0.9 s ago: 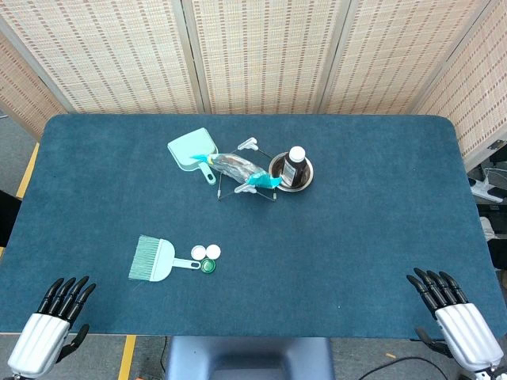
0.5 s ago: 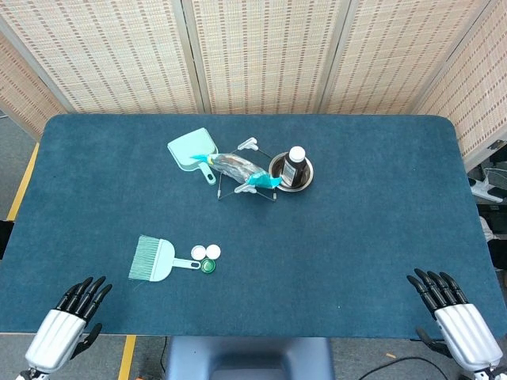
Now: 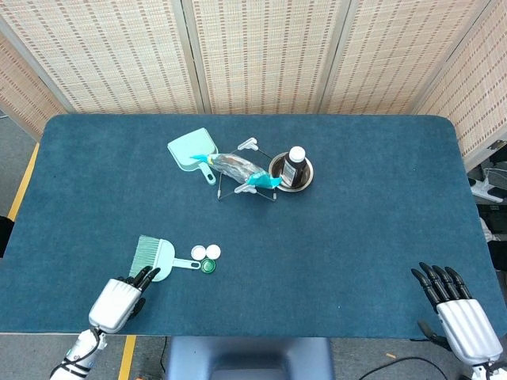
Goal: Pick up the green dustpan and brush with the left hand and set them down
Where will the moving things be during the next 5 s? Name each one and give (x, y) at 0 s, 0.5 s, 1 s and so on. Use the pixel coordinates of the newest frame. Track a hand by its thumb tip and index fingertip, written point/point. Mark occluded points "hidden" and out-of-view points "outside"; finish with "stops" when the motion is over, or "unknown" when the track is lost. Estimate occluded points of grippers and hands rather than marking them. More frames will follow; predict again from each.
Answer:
mint green hand brush: (158, 260) (158, 260) (158, 260) (158, 260) (156, 261) (172, 255) (184, 255) (211, 261) (248, 275) (207, 255) (166, 261)
upturned white bottle cap: (198, 253) (198, 253) (198, 253) (198, 253) (198, 253) (198, 253) (198, 253) hidden hidden (249, 269) (249, 269)
plain white bottle cap: (213, 252) (213, 252) (213, 252) (213, 252) (213, 252) (213, 252) (213, 252) (229, 251) (249, 249) stops
green bottle cap: (208, 266) (208, 266) (208, 266) (208, 266) (208, 266) (208, 266) (208, 266) (219, 270) hidden (245, 283) (245, 283)
left robot hand: (143, 299)/(159, 269) (165, 283)/(177, 260) (175, 276)/(187, 256) (181, 271)/(192, 254) (178, 269)/(189, 253) (187, 263)/(191, 248) (195, 258)/(197, 244) (221, 266)/(225, 252) (258, 283)/(263, 269) (219, 266)/(224, 253) (184, 270)/(190, 254)
right robot hand: (420, 321)/(412, 269) (421, 313)/(416, 262) (424, 312)/(419, 259) (427, 310)/(422, 257) (426, 310)/(422, 257) (424, 311)/(420, 259) (425, 310)/(421, 258) (427, 310)/(423, 257) (429, 309)/(427, 256) (428, 311)/(424, 258) (424, 312)/(420, 259)

